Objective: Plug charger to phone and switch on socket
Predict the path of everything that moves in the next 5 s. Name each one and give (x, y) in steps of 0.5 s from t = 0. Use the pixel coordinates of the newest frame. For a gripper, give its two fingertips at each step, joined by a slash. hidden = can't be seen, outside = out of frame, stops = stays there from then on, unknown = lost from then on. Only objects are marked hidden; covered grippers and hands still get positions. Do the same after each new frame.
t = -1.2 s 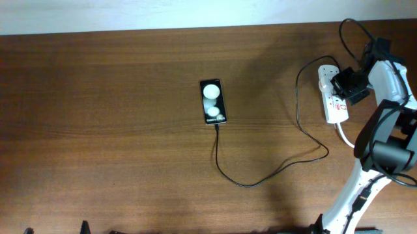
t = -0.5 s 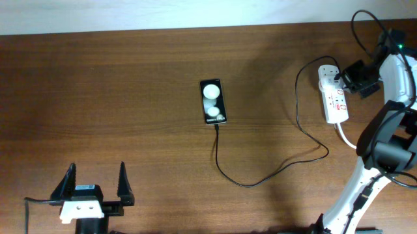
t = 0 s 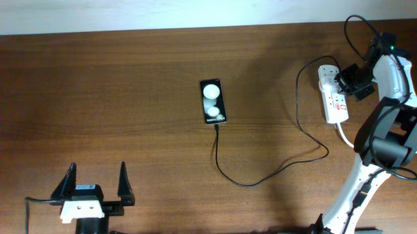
robot's left gripper: (76, 163)/(122, 161) (76, 163)/(122, 161) (77, 163)/(123, 161) (77, 158)/(124, 158) (105, 141)/(143, 140) (115, 148)/(151, 148) (92, 154)/(128, 146) (101, 150)/(137, 147) stops
robot's right gripper: (339, 91)/(339, 91) (338, 91)/(338, 91) (337, 93)/(337, 93) (339, 105)/(339, 105) (401, 79)/(401, 79) outside outside outside (399, 131)/outside (387, 134)/outside (319, 136)/(360, 135)

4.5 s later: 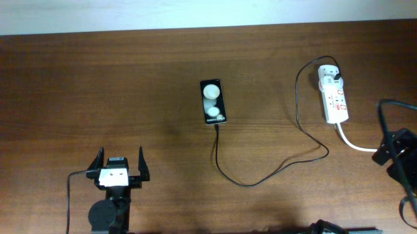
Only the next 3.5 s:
robot's right gripper: (387, 134)/outside (319, 136)/(360, 135) (296, 139)/(330, 138) stops

